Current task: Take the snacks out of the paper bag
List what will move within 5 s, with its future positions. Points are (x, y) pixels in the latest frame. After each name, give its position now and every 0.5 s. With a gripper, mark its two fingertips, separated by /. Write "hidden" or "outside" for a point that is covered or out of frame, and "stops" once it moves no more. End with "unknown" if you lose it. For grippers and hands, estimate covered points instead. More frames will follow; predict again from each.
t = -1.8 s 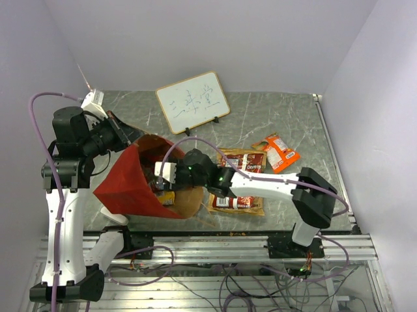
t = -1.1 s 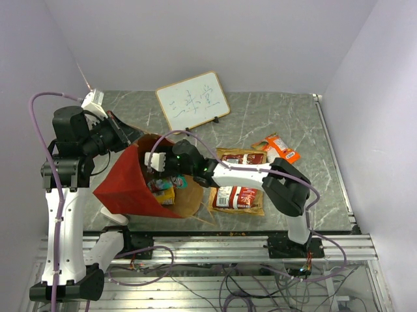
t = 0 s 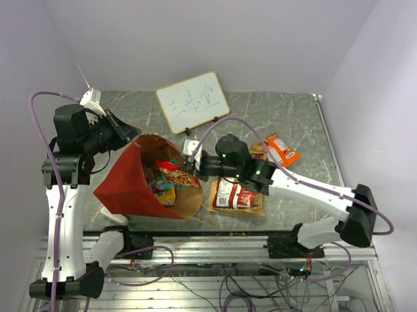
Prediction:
small red snack packet: (178, 175) (225, 151) (264, 128) (269, 146) (278, 148) stops
robot's left gripper: (140, 130)/(140, 130) (138, 132)/(138, 132) (137, 130)/(137, 130) (138, 132)/(138, 132) (139, 131)/(139, 131) (139, 131)/(139, 131) (139, 135)/(139, 135) (140, 139)/(140, 139) (139, 144)/(139, 144) stops
robot's right gripper: (178, 168)/(178, 167) (239, 131)/(240, 131) (270, 116)/(271, 116) (282, 143)/(282, 143) (292, 152)/(293, 152) (288, 150)/(291, 151) (281, 124)/(293, 126) (194, 185)/(197, 169) (179, 203)/(178, 190) (177, 193)/(176, 180) (177, 191)/(177, 179)

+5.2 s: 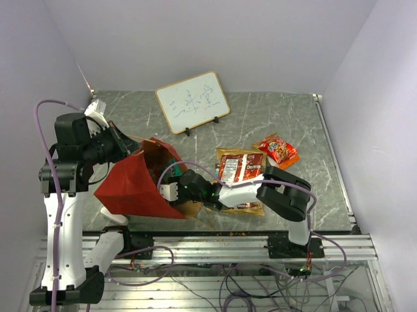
teal Fox's candy packet: (166, 177) (163, 173) (164, 174) (166, 177) (167, 178) (165, 177) (163, 173) (165, 164) (199, 141) (259, 112) (275, 128)
robot's left gripper: (141, 145)/(141, 145) (140, 147)/(140, 147) (137, 146)/(137, 146) (137, 144)/(137, 144) (138, 143)/(138, 143) (138, 143)/(138, 143) (138, 143)/(138, 143) (137, 141)/(137, 141) (138, 138)/(138, 138) (138, 135)/(138, 135) (140, 133)/(140, 133)
robot's right gripper: (175, 190)/(175, 179) (170, 177)/(170, 176) (171, 167)/(171, 166) (180, 186)/(180, 184) (179, 193)/(178, 179) (168, 183)/(168, 178) (169, 174)/(169, 172) (177, 163)/(178, 162) (201, 151)/(202, 149) (275, 122)/(276, 122) (284, 138)/(285, 137)

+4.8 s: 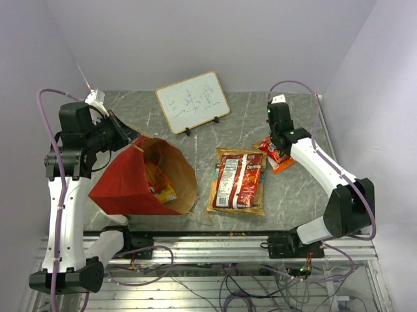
red paper bag: (145, 179) (145, 179) (145, 179) (147, 179) (147, 179) (146, 179) (159, 165) (160, 172) stops
teal Fox's candy packet: (276, 122) (272, 141) (272, 150) (273, 150) stops
orange Kettle chips bag: (146, 182) (146, 182) (146, 182) (146, 182) (146, 182) (146, 182) (162, 167) (161, 171) stops
red Fox's candy packet: (141, 187) (141, 187) (141, 187) (141, 187) (141, 187) (141, 187) (157, 175) (155, 180) stops
small yellow snack packet: (165, 194) (165, 194) (165, 194) (165, 195) (165, 195) (165, 195) (175, 185) (171, 191) stops
robot's left gripper: (140, 134)/(140, 134) (141, 133)/(141, 133) (141, 136)/(141, 136) (142, 141)/(142, 141) (141, 146)/(141, 146) (141, 141)/(141, 141) (142, 120)/(142, 120) (144, 139)/(144, 139) (146, 136)/(146, 136) (147, 134)/(147, 134) (150, 137)/(150, 137)
robot's right gripper: (286, 132)/(287, 132) (276, 146)/(278, 145) (261, 152)/(273, 148) (245, 135)/(265, 129) (184, 174)/(194, 156) (173, 146)/(176, 141) (183, 129)/(184, 128) (189, 142)/(197, 132) (191, 175)/(196, 155) (170, 198)/(172, 186) (175, 185)/(176, 183)

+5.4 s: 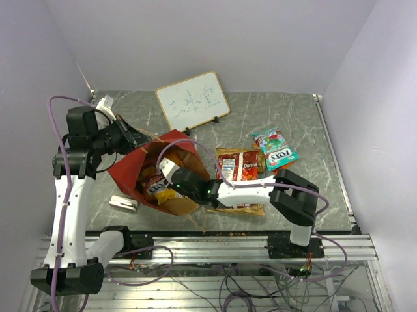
orange Kettle chips bag: (161, 172) (162, 174) (161, 174) (160, 174) (157, 180) (159, 183) stops
robot's right gripper: (176, 181)/(178, 177) (175, 182)/(186, 170) (175, 179)/(178, 177) (171, 176)/(171, 175) (169, 168)/(170, 167) (180, 175)/(181, 173) (183, 190)/(186, 168) (174, 207)/(168, 190) (162, 207)/(158, 193) (155, 198)/(154, 195) (152, 187)/(152, 186)

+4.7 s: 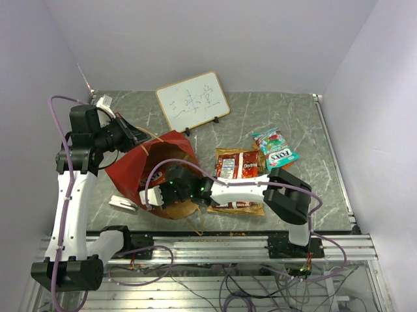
orange Kettle chips bag: (162, 183) (160, 181) (161, 182) (164, 176) (171, 169) (190, 157) (215, 149) (232, 158) (234, 169) (235, 177) (237, 177)
robot's left gripper: (150, 136)/(150, 136) (149, 136)/(149, 136) (148, 134)/(148, 134) (146, 132)/(146, 132) (143, 130)/(143, 130) (140, 130)/(140, 130) (137, 130)/(137, 130) (137, 130)/(137, 130) (137, 131)/(137, 131) stops
robot's right gripper: (153, 194)/(153, 193) (154, 176)/(154, 175) (156, 176)/(156, 175) (162, 172)/(162, 170) (172, 163)/(173, 162) (188, 146)/(189, 145) (222, 143)/(223, 142) (233, 144)/(234, 144) (235, 151)/(236, 152) (253, 171)/(254, 172) (251, 177)/(254, 177)

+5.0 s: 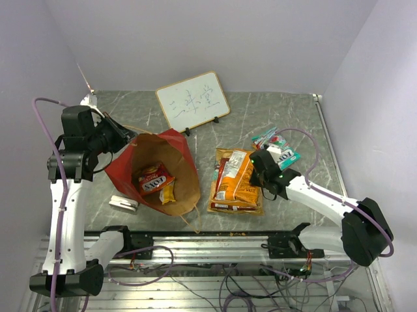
small yellow snack packet: (167, 190) (165, 192) (165, 192) (165, 192) (165, 192) (165, 192) hidden hidden (166, 192) (170, 194) (175, 200)
robot's left gripper: (136, 133)/(136, 133) (136, 134)/(136, 134) (138, 134)/(138, 134) (138, 134)/(138, 134) (140, 136)/(140, 136) (141, 138)/(141, 138) stops
robot's right gripper: (252, 177)/(254, 178) (249, 175)/(252, 175) (244, 172)/(259, 172) (237, 156)/(260, 154) (193, 178)/(207, 162) (168, 208)/(166, 186) (159, 199)/(153, 181) (156, 194)/(152, 180) (154, 189)/(152, 185) (152, 181)/(152, 180) (165, 180)/(165, 179)

